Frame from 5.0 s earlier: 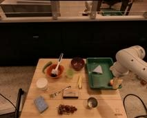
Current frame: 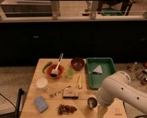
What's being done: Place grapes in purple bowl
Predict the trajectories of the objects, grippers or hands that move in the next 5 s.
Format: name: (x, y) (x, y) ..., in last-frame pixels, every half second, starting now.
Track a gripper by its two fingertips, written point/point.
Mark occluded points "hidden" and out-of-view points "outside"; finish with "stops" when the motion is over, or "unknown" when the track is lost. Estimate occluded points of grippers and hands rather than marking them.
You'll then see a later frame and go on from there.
robot's right gripper: (100, 115)/(93, 94) (94, 117)/(89, 96) (91, 117)/(86, 96) (88, 117)/(84, 97) outside/(82, 97) outside/(79, 98) outside/(78, 98) outside/(77, 98) outside/(77, 98) (78, 117)/(77, 98) outside/(74, 99)

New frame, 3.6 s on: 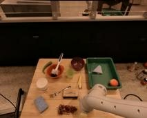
bunch of dark red grapes: (67, 110) (67, 110) (67, 110) (67, 110) (67, 110) (67, 110) (67, 110) (67, 110) (67, 108) (69, 107) (70, 106)
robot's right gripper: outside/(77, 98) outside/(77, 98) (78, 117)/(77, 98) outside/(73, 99) (73, 117)/(71, 99) (71, 117)/(69, 99) outside/(68, 99) (69, 117)/(67, 101) (68, 111)/(68, 107) (69, 110)/(69, 108) (70, 107)/(70, 106)

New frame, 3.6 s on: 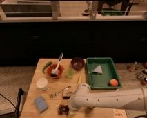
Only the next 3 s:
bunch of dark red grapes: (67, 110) (68, 108) (69, 107) (70, 105) (71, 104) (72, 103) (73, 102)
robot's right gripper: (69, 116)/(67, 102) (68, 110)/(68, 108) (69, 109)/(69, 108) (70, 106)/(70, 105) (72, 103)/(72, 102) (75, 101)/(74, 100) (77, 99)/(77, 98)

